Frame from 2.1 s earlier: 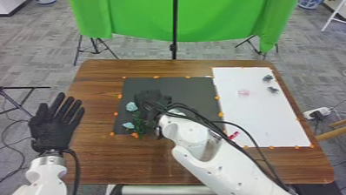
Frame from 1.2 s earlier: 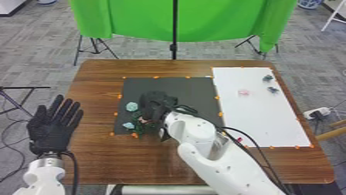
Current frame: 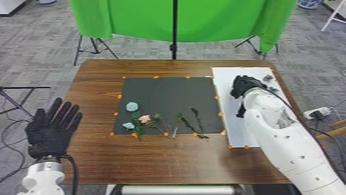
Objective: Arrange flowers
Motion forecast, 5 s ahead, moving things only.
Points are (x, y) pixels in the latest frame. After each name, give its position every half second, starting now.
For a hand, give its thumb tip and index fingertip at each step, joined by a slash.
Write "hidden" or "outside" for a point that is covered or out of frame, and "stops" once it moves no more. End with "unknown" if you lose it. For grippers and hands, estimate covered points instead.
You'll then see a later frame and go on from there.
light pink flower: hidden hidden hidden (178, 103) (174, 109) (171, 115) (169, 118) stops
left robot hand: (41, 110)/(59, 99) (42, 110)/(60, 100) (42, 110)/(61, 100) (47, 109)/(65, 99) (47, 109)/(65, 99) (47, 108)/(65, 99) (47, 108)/(65, 98) (45, 109)/(64, 98) (50, 109)/(68, 99) stops
right robot hand: (238, 95)/(232, 93) (243, 96)/(240, 92) (209, 93)/(206, 88) (179, 108)/(175, 101) (182, 107)/(179, 96) (185, 106)/(183, 92) (209, 102)/(207, 89) (267, 93)/(259, 89) (269, 95)/(262, 94) (267, 96)/(261, 93) (231, 101)/(226, 96)

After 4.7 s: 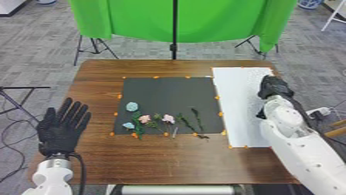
dark teal flower: (268, 79) (268, 79) (268, 79) (268, 79) hidden hidden hidden hidden hidden (248, 90) (246, 110)
left robot hand: (51, 109)/(70, 99) (53, 109)/(71, 99) (58, 106)/(75, 97) (61, 105)/(78, 95) (61, 105)/(77, 95) (61, 105)/(76, 95) (64, 103)/(80, 94) (66, 102)/(82, 93) (64, 101)/(80, 91) stops
right robot hand: (265, 97)/(259, 95) (209, 103)/(203, 97) (195, 111)/(190, 105) (198, 109)/(194, 102) (225, 93)/(224, 83) (251, 77)/(254, 64) (258, 80)/(257, 73) (262, 83)/(258, 80) (257, 83)/(255, 78) (242, 91)/(241, 83) (239, 104)/(236, 92)

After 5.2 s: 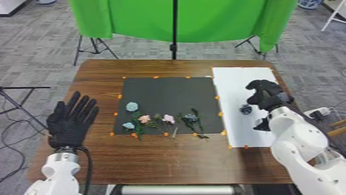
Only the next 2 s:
dark teal flower: (246, 110) (244, 112) (235, 115) (224, 118) (213, 122)
right robot hand: (249, 101)/(247, 87) (243, 111)/(242, 102) (235, 114)/(232, 105) (225, 113)/(222, 103) (216, 113)/(211, 101)

